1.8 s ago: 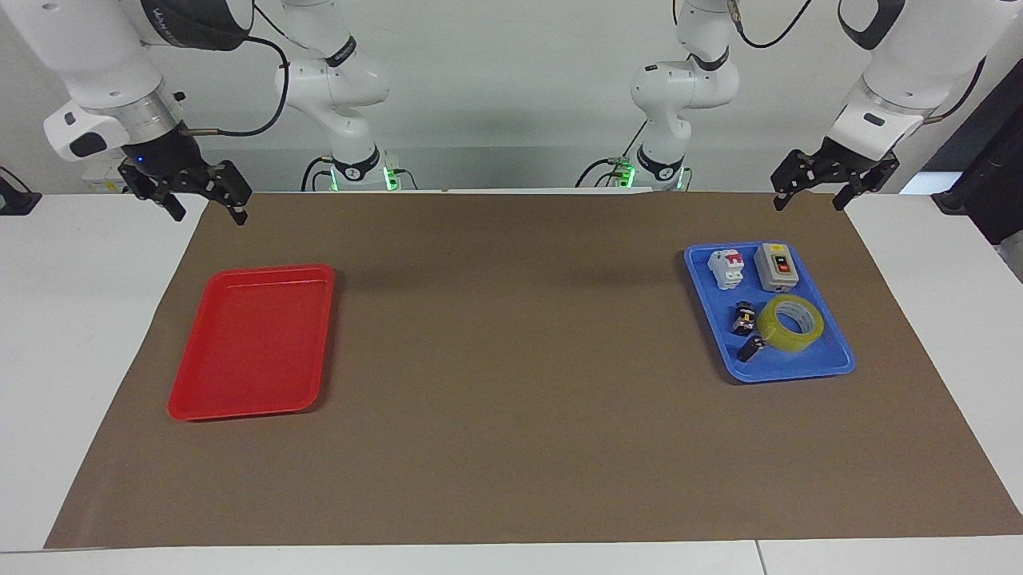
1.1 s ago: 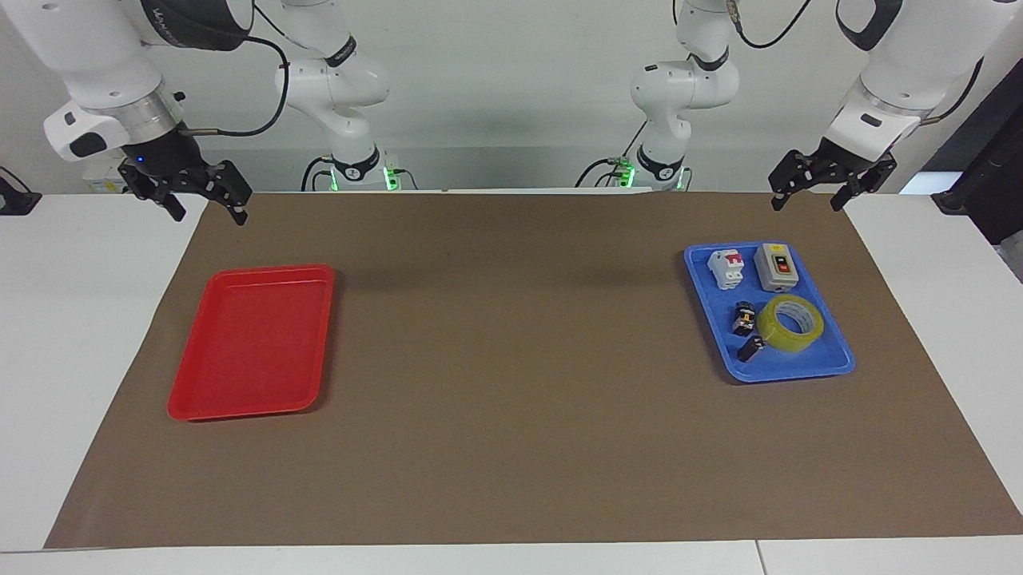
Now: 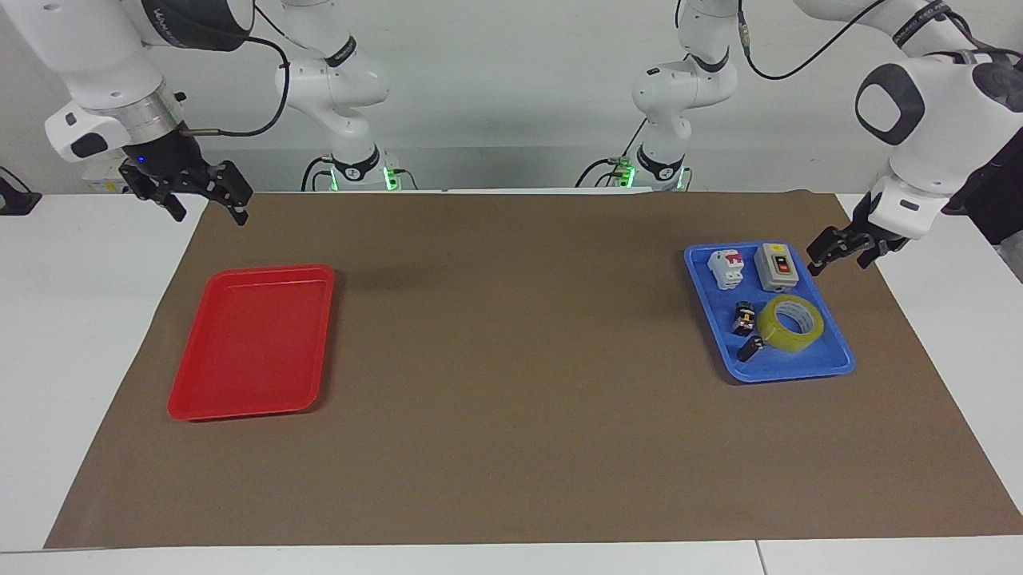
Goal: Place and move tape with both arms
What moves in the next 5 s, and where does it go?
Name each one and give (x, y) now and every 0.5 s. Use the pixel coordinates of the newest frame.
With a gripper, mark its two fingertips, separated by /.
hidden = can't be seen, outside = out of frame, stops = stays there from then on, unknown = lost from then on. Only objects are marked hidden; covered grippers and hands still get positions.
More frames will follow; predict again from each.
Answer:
yellow tape roll: (790, 324) (790, 324) (790, 324) (790, 324) (805, 301) (753, 294) (640, 306) (548, 319) (515, 326) stops
robot's left gripper: (816, 269)/(862, 262) (811, 307)/(848, 297) (794, 313)/(827, 301) (789, 317)/(806, 310) (806, 305)/(814, 301) (792, 283)/(801, 280) (638, 312)/(648, 310) (559, 324)/(569, 321) (530, 325)/(542, 323) (552, 326)/(589, 319) (668, 298)/(715, 290)
robot's right gripper: (183, 217)/(241, 221) (184, 217)/(242, 221) (185, 217)/(242, 221) (185, 217)/(243, 221) (185, 217)/(243, 221) (185, 217)/(243, 221) (187, 218)/(244, 222) (187, 218)/(244, 222) (187, 218)/(244, 222) (191, 220)/(249, 223) (329, 245)/(386, 243)

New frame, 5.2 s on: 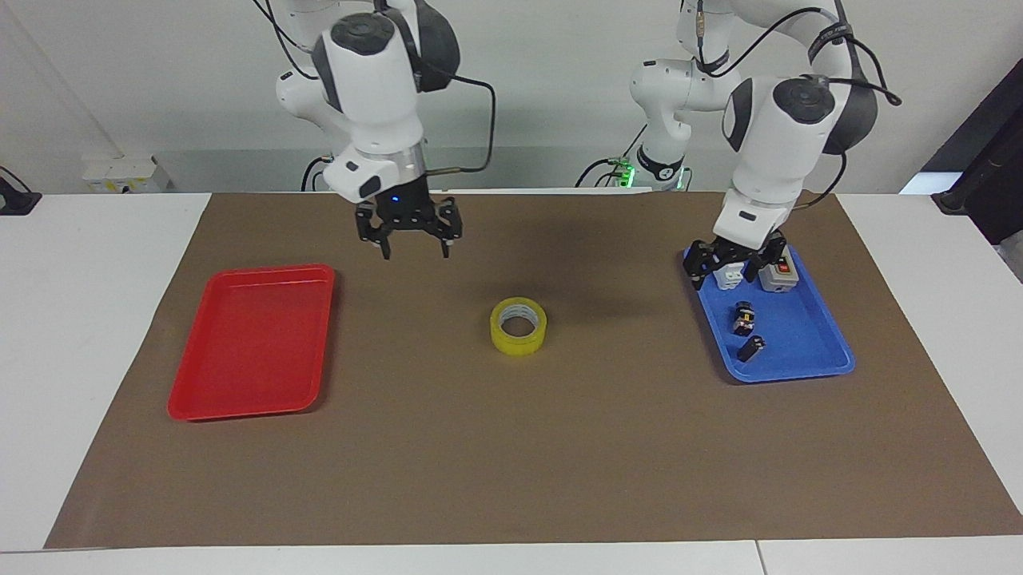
yellow tape roll: (518, 326) (518, 326) (517, 327) (477, 327) (332, 312) (252, 321) (257, 320) stops
robot's left gripper: (699, 287)/(747, 279) (767, 249)/(816, 243) (784, 224)/(835, 219) stops
robot's right gripper: (390, 256)/(443, 255) (467, 318)/(511, 317) (477, 331)/(510, 331) (472, 329)/(482, 329) (288, 311)/(300, 310) (216, 324)/(227, 322) (226, 322)/(237, 321) (219, 324)/(244, 320) (187, 283)/(241, 277) (176, 214)/(233, 210) (178, 192)/(240, 192)

